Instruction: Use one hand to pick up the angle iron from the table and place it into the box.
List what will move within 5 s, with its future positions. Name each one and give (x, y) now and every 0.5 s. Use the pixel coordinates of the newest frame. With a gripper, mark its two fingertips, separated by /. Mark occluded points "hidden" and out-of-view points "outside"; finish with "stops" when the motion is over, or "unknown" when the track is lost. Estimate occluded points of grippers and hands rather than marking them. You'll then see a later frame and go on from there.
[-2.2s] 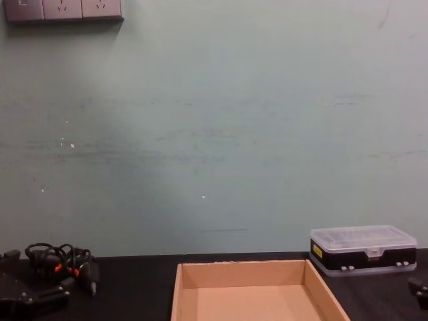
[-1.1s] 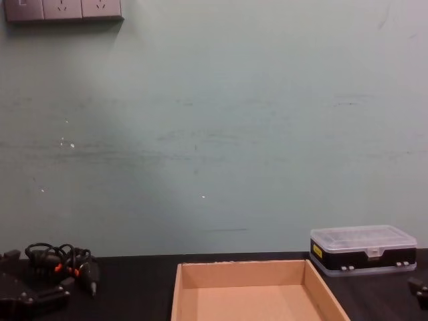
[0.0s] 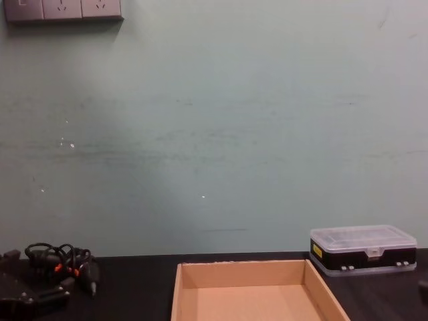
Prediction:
silver angle bracket: hidden hidden hidden hidden hidden hidden hidden hidden (326, 264) (285, 266) (269, 284)
robot's right gripper: (426, 291)/outside outside outside outside outside outside outside outside (306, 248)/(325, 236) (257, 248)/(275, 238) (254, 282)/(272, 272)

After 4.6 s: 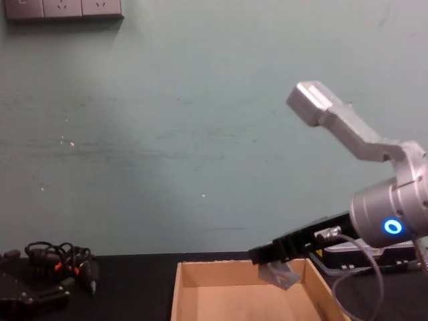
silver angle bracket: (278, 270) (267, 288) (258, 303) (253, 302) stops
robot's right gripper: (255, 256)/(273, 247) (254, 281)/(272, 271) (248, 283)/(278, 267) (244, 284)/(283, 263) (261, 281)/(302, 257) outside/(364, 318) outside outside outside outside outside

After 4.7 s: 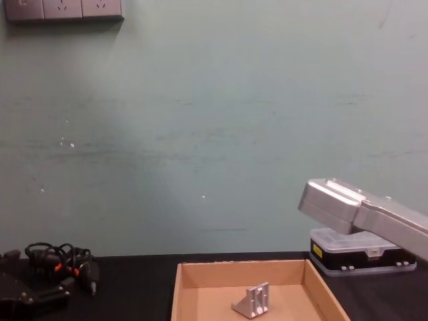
silver angle bracket: hidden hidden hidden hidden (294, 280) (294, 295) (293, 313) (291, 318) (291, 318) (291, 318) hidden
robot's right gripper: outside outside outside outside (281, 279)/(302, 267) (281, 289)/(301, 279) (282, 304)/(302, 294) (272, 308)/(310, 287) (270, 308)/(313, 286) (256, 298)/(299, 273) outside/(293, 304)

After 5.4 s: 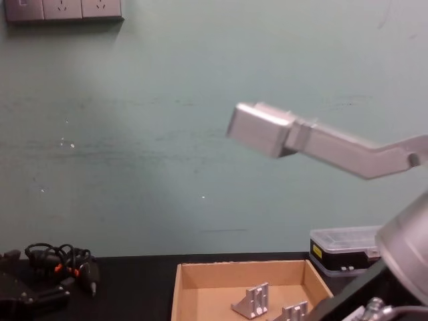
silver angle bracket: hidden hidden hidden hidden hidden hidden hidden (226, 307) (238, 294) (231, 302) (231, 304)
robot's right gripper: outside outside outside outside outside outside outside (234, 264)/(237, 261) (246, 270)/(249, 268) (238, 279)/(241, 277) (237, 283)/(240, 281)

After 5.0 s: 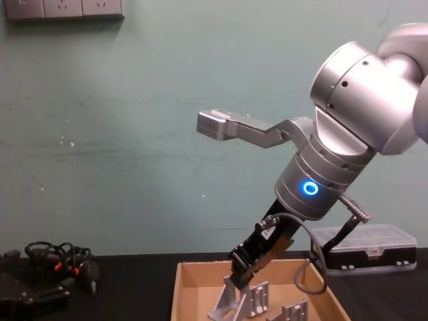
silver angle bracket: (231, 304) (235, 315) stops
robot's right gripper: (237, 283)/(240, 281) (228, 290)/(245, 278) (217, 295)/(252, 271) (220, 280)/(260, 251) (226, 272)/(270, 241) (229, 269)/(274, 239) stops

